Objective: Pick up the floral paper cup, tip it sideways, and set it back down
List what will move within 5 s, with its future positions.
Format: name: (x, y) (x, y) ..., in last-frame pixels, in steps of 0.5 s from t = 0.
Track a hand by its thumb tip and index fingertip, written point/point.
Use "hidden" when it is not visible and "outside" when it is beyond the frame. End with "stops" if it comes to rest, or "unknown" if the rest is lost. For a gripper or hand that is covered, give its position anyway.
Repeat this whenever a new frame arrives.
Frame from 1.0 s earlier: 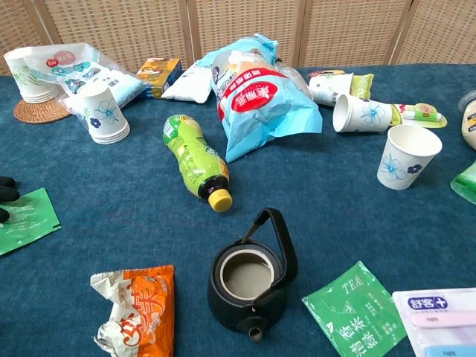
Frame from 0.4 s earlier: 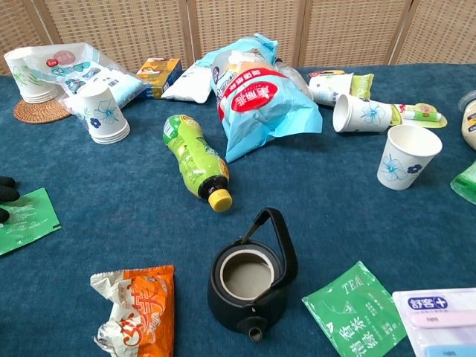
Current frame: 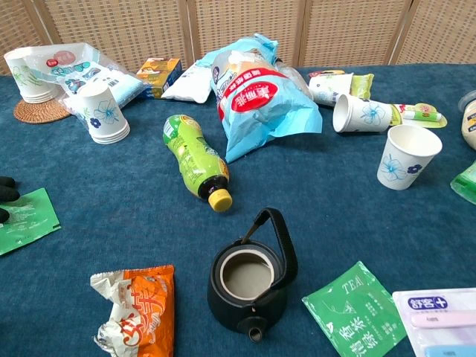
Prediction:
white floral paper cup: (408, 156) (408, 156) (408, 156) (408, 156) (409, 157) (415, 158) (423, 166) (393, 177) (383, 176) (383, 176) (384, 179)
right robot hand: outside (475, 162)/(460, 90) (432, 174)/(414, 106) (414, 169)/(401, 118) (407, 167)/(398, 126) (413, 172)/(400, 131) (423, 190)/(401, 147) (401, 202)/(367, 132) (402, 196)/(372, 137) (405, 191)/(382, 147) (401, 192)/(386, 157)

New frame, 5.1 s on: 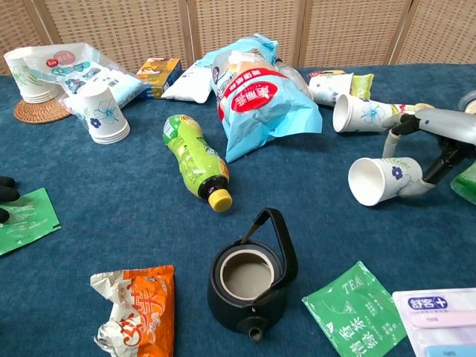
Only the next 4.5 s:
white floral paper cup: (385, 180) (392, 170) (406, 147) (416, 136) (418, 136) (412, 145) (399, 160) stops
right robot hand: (400, 193)/(387, 159) (405, 181)/(393, 150) (419, 160)/(402, 125) (431, 150)/(409, 116) (436, 146)/(411, 116) (437, 151)/(401, 117) (442, 156)/(376, 98) (448, 147)/(386, 79) (447, 136)/(403, 44) (454, 125)/(437, 16)

